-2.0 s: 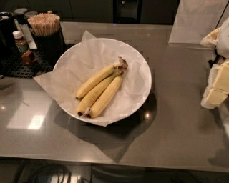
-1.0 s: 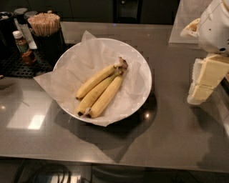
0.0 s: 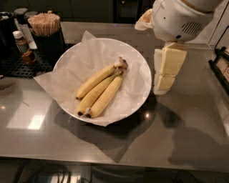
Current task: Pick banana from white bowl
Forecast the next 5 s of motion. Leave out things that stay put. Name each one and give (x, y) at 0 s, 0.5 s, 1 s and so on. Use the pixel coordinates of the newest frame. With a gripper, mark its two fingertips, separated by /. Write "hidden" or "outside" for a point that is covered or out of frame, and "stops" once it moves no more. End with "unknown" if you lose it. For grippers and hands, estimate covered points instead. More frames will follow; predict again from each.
robot gripper: (159, 92)/(137, 27) (151, 89)/(132, 29) (143, 86)/(127, 31) (134, 87)/(116, 35) (127, 89)/(108, 39) (125, 88)/(108, 38) (123, 84)/(107, 35) (122, 86)/(107, 38) (120, 91)/(108, 45) (115, 85)/(107, 57) (110, 75)/(107, 68)

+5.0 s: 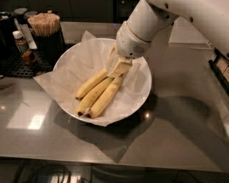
robot gripper: (110, 75)/(107, 68) (109, 73)/(107, 69) (109, 73)/(107, 69) (109, 73)/(107, 69) (109, 73)/(107, 69) (111, 77)/(107, 65) (116, 88)/(106, 54) (118, 86)/(110, 55) (122, 83)/(116, 56) (122, 76)/(119, 60) (120, 68)/(118, 64)

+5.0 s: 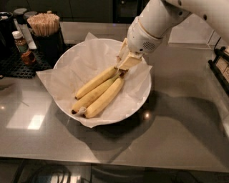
yellow banana: (96, 81) (96, 82) (96, 82) (96, 82) (104, 73) (113, 61) (122, 50) (118, 41) (117, 38) (118, 37) (116, 36)
robot gripper: (120, 68)/(118, 64) (113, 65)/(112, 61) (110, 62)/(108, 58) (107, 60)/(105, 56) (114, 53)/(112, 49) (125, 37)/(124, 32) (130, 21)/(128, 16) (128, 7)/(126, 4) outside outside outside

